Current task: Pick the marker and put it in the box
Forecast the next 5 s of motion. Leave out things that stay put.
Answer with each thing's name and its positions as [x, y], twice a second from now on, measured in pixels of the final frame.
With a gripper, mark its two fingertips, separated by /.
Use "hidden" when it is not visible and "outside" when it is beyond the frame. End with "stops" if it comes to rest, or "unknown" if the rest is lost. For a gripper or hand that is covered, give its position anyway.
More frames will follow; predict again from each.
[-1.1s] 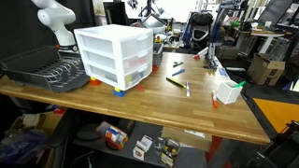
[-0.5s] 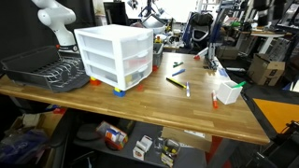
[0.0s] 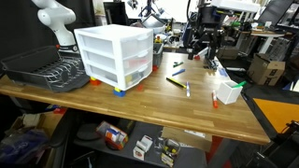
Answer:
white marker with blue cap: [188, 89] [188, 89] [188, 89] [188, 89] [188, 89] [188, 89] [188, 89] [188, 89] [189, 89] [185, 84] [189, 72]
gripper: [210, 58]/[191, 59] [206, 59]/[187, 59] [201, 69]/[184, 67] [196, 77]/[180, 75] [197, 81]/[182, 77] [195, 81]/[180, 78] [196, 84]/[182, 82] [197, 87]/[185, 84] [192, 87]/[188, 86] [189, 84]/[186, 83] [190, 66]/[187, 66]

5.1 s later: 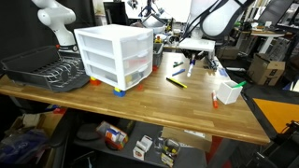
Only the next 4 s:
white marker with blue cap: [191, 69] [213, 67] [226, 69] [238, 72] [236, 73] [233, 74] [234, 78] [231, 80] [231, 78]
gripper: [194, 64]/[191, 63] [218, 58]/[215, 58] [241, 58]/[237, 58] [246, 60]/[243, 60] [242, 62]/[239, 62] [240, 62]/[236, 62] [241, 65]/[237, 65] [241, 67]/[232, 67] [241, 56]/[222, 55]

